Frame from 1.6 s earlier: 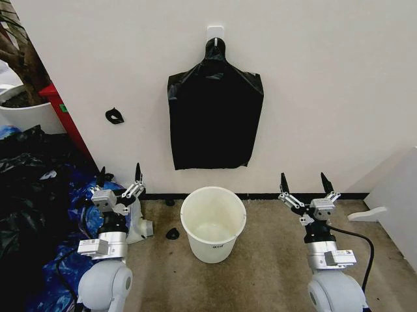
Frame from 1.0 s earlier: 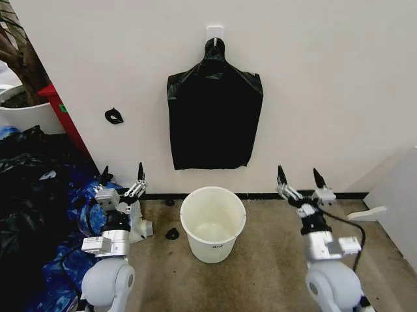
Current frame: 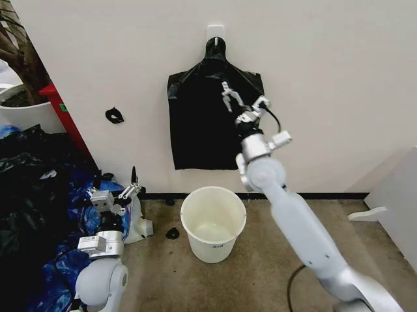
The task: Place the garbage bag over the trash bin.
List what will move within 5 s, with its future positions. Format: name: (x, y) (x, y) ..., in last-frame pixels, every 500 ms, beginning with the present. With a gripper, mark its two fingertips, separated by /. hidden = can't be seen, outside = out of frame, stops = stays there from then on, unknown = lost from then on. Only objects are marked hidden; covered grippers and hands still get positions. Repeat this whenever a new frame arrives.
black garbage bag: (214, 114) (214, 114) (214, 114) (214, 114) (214, 117) (212, 126) (207, 138) (207, 139) (209, 129) stops
robot's right gripper: (239, 89)/(227, 76) (221, 77)/(210, 62) (214, 68)/(208, 60) (214, 63)/(214, 63) (217, 93)/(217, 93) (213, 140)/(213, 140) (198, 202)/(198, 202) (203, 203)/(202, 204) (244, 147)/(227, 153) (237, 140)/(216, 150) (228, 141)/(221, 145)

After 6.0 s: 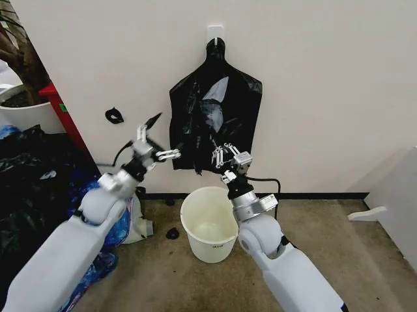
black garbage bag: (210, 127) (208, 126) (207, 127) (208, 129) (210, 129) (211, 130) (215, 131) (218, 132) (220, 133) (221, 134) (215, 129)
robot's left gripper: (160, 116)/(186, 136) (175, 108)/(191, 132) (151, 104)/(172, 126) (181, 121)/(193, 149) (186, 131)/(189, 149) (180, 130)/(184, 145) (186, 125)/(191, 151) (196, 130)/(196, 155) (205, 136)/(205, 153) (205, 143)/(205, 146) (186, 125)/(186, 125)
robot's right gripper: (213, 130)/(212, 130) (209, 128)/(209, 128) (206, 129)/(206, 129) (203, 129)/(202, 129) (204, 127)/(204, 127) (205, 127)/(205, 127) (201, 129)/(201, 129) (200, 128)/(200, 128) (194, 131)/(194, 131) (195, 131)/(194, 131) (207, 134)/(206, 134)

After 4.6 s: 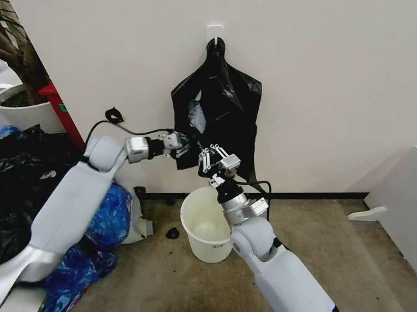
black garbage bag: (222, 135) (210, 125) (205, 126) (218, 152) (217, 176) (217, 186) (218, 192) (217, 198) (213, 206) (210, 212) (213, 205)
robot's left gripper: (202, 141)/(202, 142) (182, 123)/(182, 124) (165, 107)/(166, 107) (163, 157)/(163, 157) (169, 150)/(169, 150) (171, 148)/(171, 148) (174, 162)/(174, 162) (177, 180)/(178, 180) (170, 197)/(170, 197) (174, 221)/(174, 221) (188, 180)/(188, 180)
robot's right gripper: (197, 131)/(197, 131) (209, 134)/(209, 134) (234, 142)/(234, 142) (245, 182)/(244, 182) (250, 170)/(250, 170) (250, 148)/(250, 148) (261, 151)/(261, 151) (244, 185)/(244, 185) (243, 215)/(243, 215) (241, 238)/(241, 238) (243, 204)/(243, 204)

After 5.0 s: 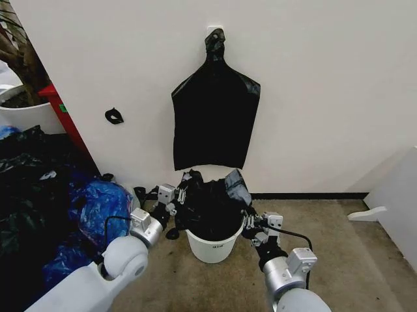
black garbage bag: (213, 205) (212, 202) (216, 204) (217, 205) (213, 210) (212, 216) (212, 223) (212, 227) stops
robot's left gripper: (188, 180)/(188, 180) (187, 177)/(187, 177) (196, 189)/(196, 189) (190, 204)/(190, 204) (178, 209)/(178, 209) (174, 223)/(174, 223) (170, 237)/(170, 237) (175, 240)/(175, 240) (177, 244)/(179, 245) (148, 239)/(163, 248) (161, 210)/(187, 217)
robot's right gripper: (243, 204)/(243, 204) (237, 193)/(237, 193) (239, 190)/(239, 190) (233, 204)/(233, 204) (237, 231)/(237, 231) (242, 240)/(242, 240) (244, 254)/(244, 254) (248, 253)/(248, 253) (251, 257)/(246, 257) (265, 265)/(243, 269) (275, 191)/(247, 191)

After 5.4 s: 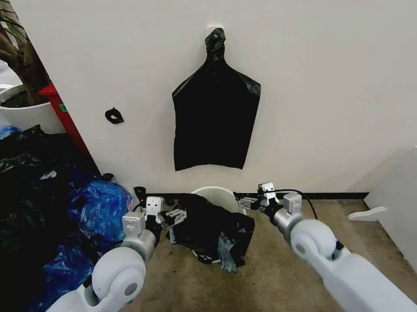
black garbage bag: (211, 231) (211, 231) (211, 228) (213, 223) (217, 223) (221, 224) (221, 218) stops
white trash bin: (213, 224) (213, 224) (213, 222) (216, 220) (226, 222) (237, 224) stops
robot's left gripper: (157, 202)/(183, 203) (152, 201)/(177, 200) (150, 202)/(176, 200) (149, 203)/(175, 201) (152, 204)/(178, 202) (151, 204)/(176, 202) (151, 205)/(176, 202) (146, 204)/(171, 202) (148, 204)/(174, 202) (173, 201)/(195, 201) (194, 204)/(215, 204)
robot's right gripper: (256, 186)/(235, 192) (245, 188)/(229, 195) (238, 195)/(230, 199) (243, 203)/(242, 203) (259, 224)/(258, 223) (264, 228)/(262, 226) (266, 199)/(250, 192) (240, 196)/(215, 195) (240, 205)/(226, 203) (241, 205)/(239, 205) (242, 206)/(242, 207)

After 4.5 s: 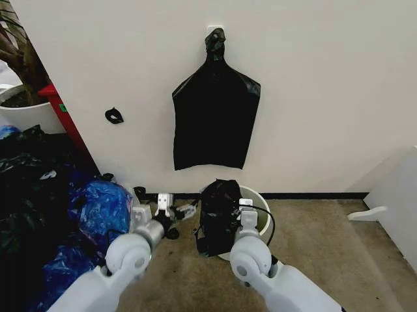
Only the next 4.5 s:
black garbage bag: (220, 218) (219, 217) (219, 216) (218, 214) (218, 212) (212, 208) (208, 204) (206, 200) (203, 198) (201, 196)
white trash bin: (237, 222) (236, 222) (236, 222) (235, 222) (231, 219) (219, 216) (209, 213) (205, 211) (200, 206) (197, 204)
robot's left gripper: (173, 201)/(195, 201) (194, 204)/(215, 204) (197, 204)/(218, 205) (203, 207)/(218, 208) (208, 207)/(212, 207) (195, 198)/(196, 198) (182, 192)/(183, 192) (183, 184)/(183, 184) (179, 184)/(179, 185) (176, 177)/(177, 177)
robot's right gripper: (241, 205)/(239, 205) (242, 206)/(242, 207) (240, 208)/(240, 208) (238, 207)/(238, 207) (241, 204)/(241, 204) (245, 197)/(245, 197) (250, 197)/(250, 197) (248, 207)/(248, 207) (246, 183)/(235, 188) (250, 180)/(229, 193)

